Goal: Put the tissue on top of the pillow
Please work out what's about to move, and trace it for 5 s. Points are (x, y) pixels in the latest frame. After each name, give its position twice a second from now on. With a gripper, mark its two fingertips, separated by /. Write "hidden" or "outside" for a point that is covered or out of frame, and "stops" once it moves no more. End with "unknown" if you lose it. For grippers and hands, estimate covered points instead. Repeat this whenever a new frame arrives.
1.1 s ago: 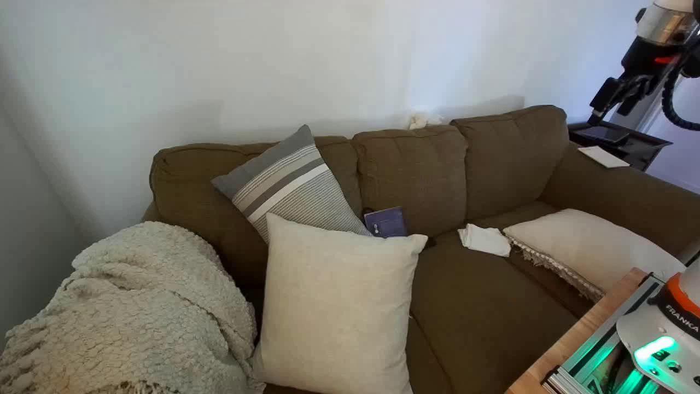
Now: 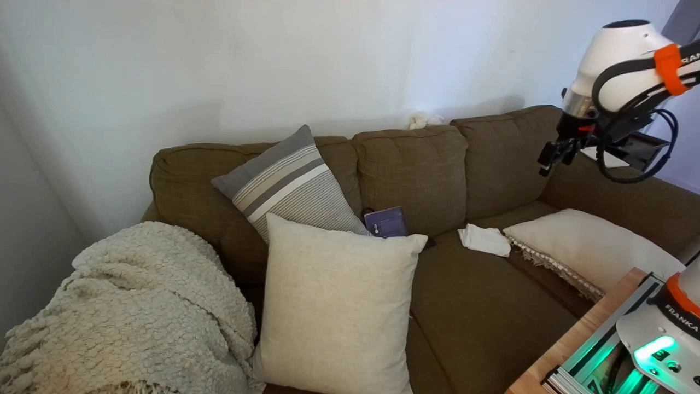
gripper: (564, 164)/(544, 175) (549, 188)/(534, 204) (542, 191)/(528, 207) (521, 193)/(508, 210) (493, 215)/(483, 232) (486, 223)/(475, 239) (487, 231)/(471, 243) (477, 240)/(459, 251) (488, 232)/(472, 245) (489, 235)/(478, 246) (487, 243)/(484, 246)

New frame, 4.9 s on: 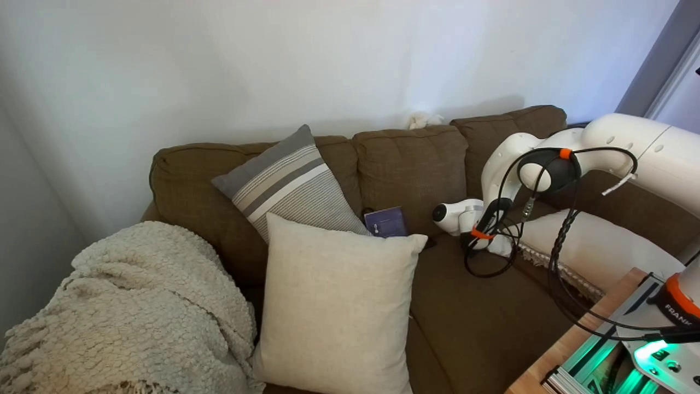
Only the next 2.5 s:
white tissue: (488, 242) (487, 242) (487, 232) (525, 217) (603, 210) (682, 208)
gripper: (489, 241)/(483, 246) (480, 245)/(477, 247) (474, 226)/(471, 228) (518, 205)/(515, 206) (596, 196)/(592, 197) (678, 196)/(673, 197)

